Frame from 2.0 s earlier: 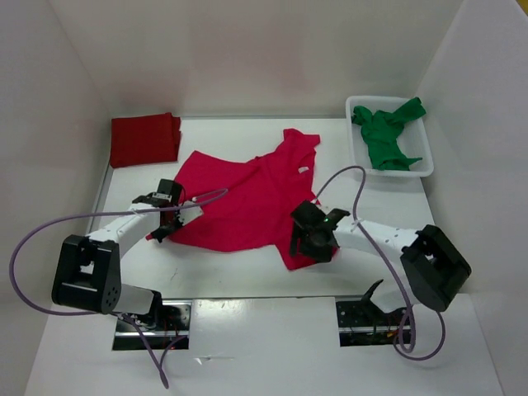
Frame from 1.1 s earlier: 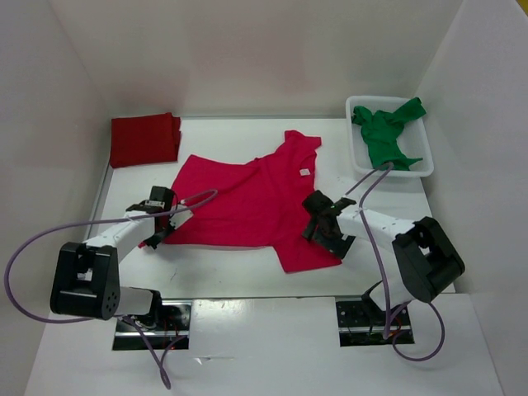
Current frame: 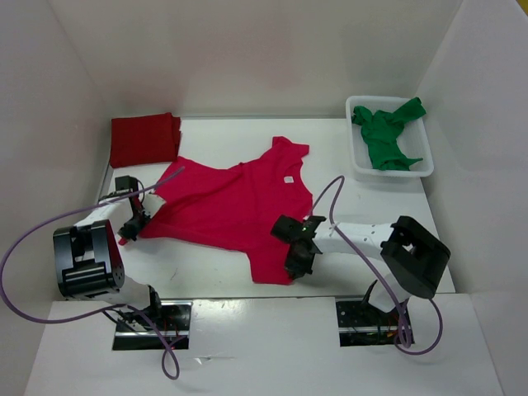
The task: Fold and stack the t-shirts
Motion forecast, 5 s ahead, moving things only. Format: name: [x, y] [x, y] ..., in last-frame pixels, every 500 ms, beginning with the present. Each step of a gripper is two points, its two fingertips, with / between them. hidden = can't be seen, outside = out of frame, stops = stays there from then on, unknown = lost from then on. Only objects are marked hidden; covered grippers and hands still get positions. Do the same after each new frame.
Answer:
crimson t-shirt: [239, 206] [238, 209] [232, 108] [256, 109] [251, 186] [249, 195] stops
robot's left gripper: [126, 239]/[126, 239] [132, 246]/[132, 246] [116, 75]/[116, 75] [151, 132]/[151, 132] [152, 230]/[152, 230] [138, 253]/[138, 253] [139, 256]/[139, 256] [142, 246]/[142, 246] [138, 240]/[142, 243] [120, 208]/[131, 217] [140, 228]/[150, 241]
robot's right gripper: [293, 276]/[293, 276] [296, 268]/[296, 268] [338, 68]/[338, 68] [360, 106]/[360, 106] [324, 238]/[324, 238] [329, 253]/[329, 253] [327, 241]/[327, 241] [320, 198]/[320, 198] [310, 184]/[318, 185] [313, 180]/[335, 186] [326, 216]/[346, 228]

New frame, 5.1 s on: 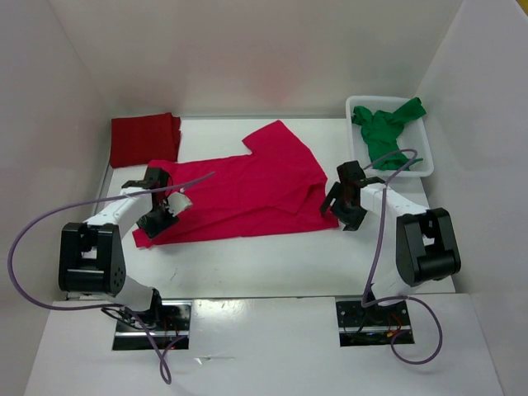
crimson t-shirt: [246, 193] [246, 193] [248, 193] [267, 196] stops
robot's left gripper: [142, 228]/[151, 239] [147, 223]/[147, 223] [145, 233]/[152, 248] [154, 221]/[160, 238] [180, 247]/[177, 264] [172, 243]/[169, 261] [174, 254]/[173, 259] [171, 245]/[171, 245] [169, 219]/[169, 219] [157, 212]/[166, 226] [183, 240]/[183, 259]
robot's right gripper: [324, 216]/[343, 228] [328, 225]/[328, 225] [330, 224]/[330, 224] [355, 216]/[355, 216] stops

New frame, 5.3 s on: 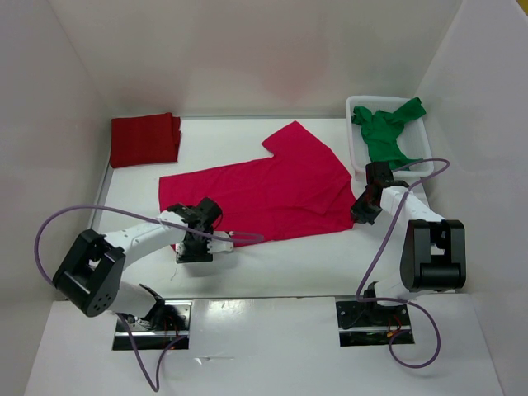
crimson t-shirt: [266, 196] [263, 198] [261, 199] [259, 205] [257, 210] [257, 210] [257, 210] [258, 211] [260, 212] [264, 214] [266, 215]
robot's left gripper: [183, 242]/[183, 260] [177, 248]/[178, 256] [165, 251]/[165, 251] [158, 254]/[158, 254] [153, 252]/[151, 272] [112, 236]/[123, 258] [120, 234]/[136, 250] [139, 241]/[153, 254] [151, 247]/[153, 249] [134, 210]/[150, 226] [147, 238]/[159, 254]
robot's right gripper: [354, 220]/[354, 220] [354, 220]/[354, 220] [354, 220]/[354, 220] [351, 230]/[351, 230] [345, 236]/[357, 241] [350, 233]/[365, 241] [347, 237]/[361, 244] [344, 241]/[355, 246] [351, 245]/[351, 245] [355, 247]/[359, 249] [356, 248]/[358, 249]

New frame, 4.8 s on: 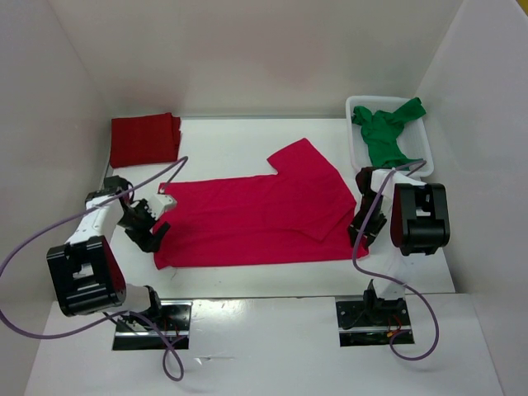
crimson t-shirt: [266, 215] [266, 215] [266, 215] [266, 215] [266, 215] [266, 215] [266, 215] [266, 214] [264, 214] [259, 217] [255, 219]
robot's left gripper: [145, 234]/[158, 249] [146, 245]/[156, 259] [134, 235]/[145, 253] [130, 169]/[147, 193] [142, 189]/[162, 205] [146, 183]/[168, 193] [151, 187]/[172, 193] [152, 186]/[173, 192] [162, 187]/[171, 190] [169, 189]/[169, 189] [162, 186]/[162, 186]
robot's right gripper: [354, 246]/[364, 251] [358, 247]/[360, 248] [359, 237]/[373, 245] [358, 213]/[370, 222] [311, 157]/[323, 161] [291, 138]/[306, 141] [296, 141]/[312, 143] [295, 138]/[309, 139] [296, 138]/[308, 138] [304, 140]/[306, 140] [310, 152]/[310, 152]

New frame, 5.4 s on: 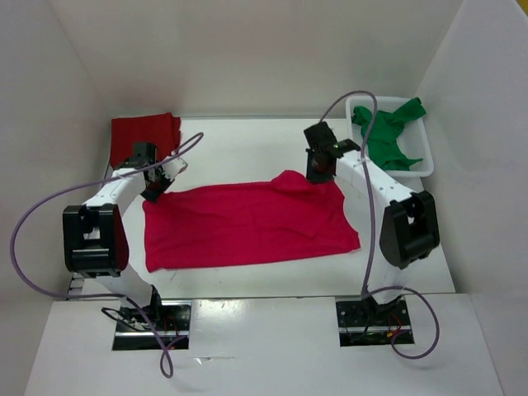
crimson t-shirt: [251, 222] [250, 230] [252, 232] [252, 232] [252, 230] [250, 220] [251, 215] [250, 215] [250, 231] stops
robot's left gripper: [154, 198]/[154, 198] [154, 201]/[154, 201] [152, 228]/[162, 241] [155, 224]/[166, 236] [161, 217]/[161, 217] [158, 182]/[158, 182] [148, 187]/[148, 187] [149, 192]/[149, 192] [148, 228]/[148, 228] [147, 229]/[147, 229] [142, 226]/[145, 230]
robot's right gripper: [315, 181]/[315, 181] [330, 212]/[330, 212] [326, 218]/[326, 218] [326, 219]/[326, 219] [333, 195]/[333, 195] [325, 162]/[325, 162] [331, 146]/[331, 146] [325, 156]/[325, 156] [335, 210]/[335, 210] [331, 225]/[331, 225] [316, 223]/[330, 224]

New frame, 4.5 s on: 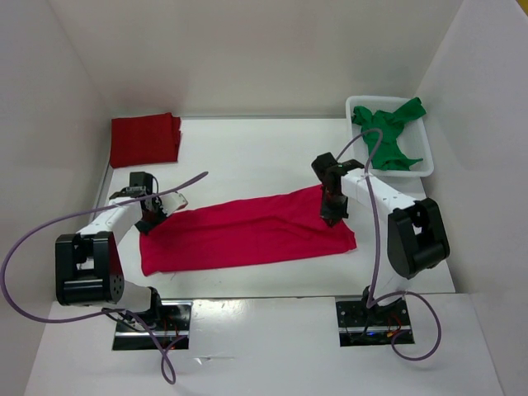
crimson t-shirt: [248, 233] [248, 233] [248, 233] [248, 233] [248, 233] [248, 232] [248, 232] [248, 232] [241, 230] [220, 218] [224, 208]
robot's left gripper: [147, 229]/[147, 229] [142, 226]/[144, 230] [133, 228]/[141, 240] [128, 223]/[138, 238] [136, 225]/[148, 237] [138, 224]/[150, 236] [141, 196]/[155, 208] [136, 208]/[153, 220] [140, 216]/[148, 223] [113, 235]/[131, 244] [109, 230]/[128, 239]
robot's right gripper: [331, 226]/[331, 226] [313, 221]/[327, 221] [284, 210]/[303, 209] [292, 209]/[295, 209] [289, 217]/[290, 217] [271, 260]/[278, 259] [334, 219]/[346, 229] [338, 234]/[349, 249] [338, 237]/[338, 237] [315, 194]/[315, 194] [309, 167]/[309, 167]

